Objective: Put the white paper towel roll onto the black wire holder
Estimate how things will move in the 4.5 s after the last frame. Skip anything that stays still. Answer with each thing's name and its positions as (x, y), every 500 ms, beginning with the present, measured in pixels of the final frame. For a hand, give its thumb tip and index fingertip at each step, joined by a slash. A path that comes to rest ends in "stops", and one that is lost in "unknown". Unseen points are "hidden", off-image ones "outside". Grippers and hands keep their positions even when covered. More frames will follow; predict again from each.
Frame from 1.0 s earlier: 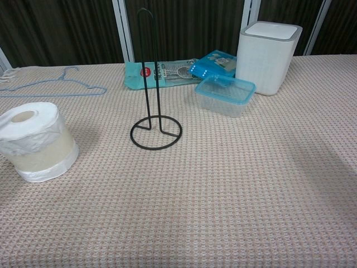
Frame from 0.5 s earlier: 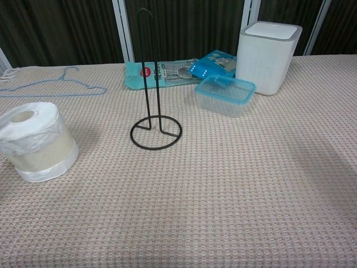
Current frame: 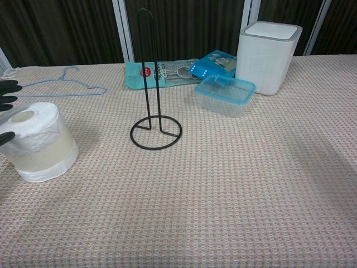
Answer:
white paper towel roll: (37, 142) (38, 142) (38, 137) (29, 85) (37, 16) (85, 2) (122, 3) (132, 6) (133, 10) (154, 89)
left robot hand: (14, 135)/(18, 83) (30, 140)/(34, 90) (32, 134)/(40, 101) (11, 80)/(20, 42) outside outside outside outside outside outside

